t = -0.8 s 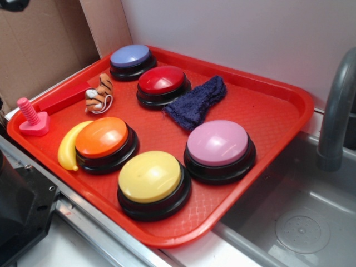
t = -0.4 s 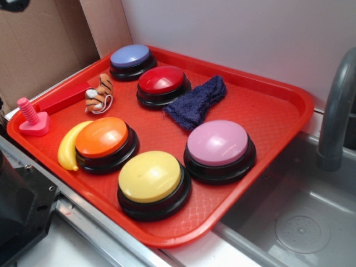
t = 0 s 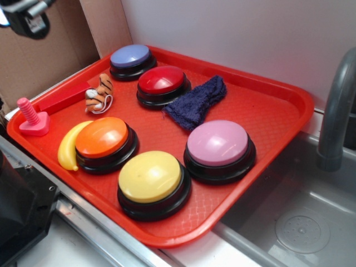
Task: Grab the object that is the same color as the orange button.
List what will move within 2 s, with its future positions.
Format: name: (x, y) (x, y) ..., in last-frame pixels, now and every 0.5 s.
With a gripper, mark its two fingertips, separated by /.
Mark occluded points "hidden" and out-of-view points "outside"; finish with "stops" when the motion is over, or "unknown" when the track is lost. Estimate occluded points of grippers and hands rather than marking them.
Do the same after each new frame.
robot's right gripper: (14, 26)/(43, 35) (52, 58)/(85, 66) (74, 83)/(108, 90) (76, 102)/(109, 108) (89, 103)/(114, 106)

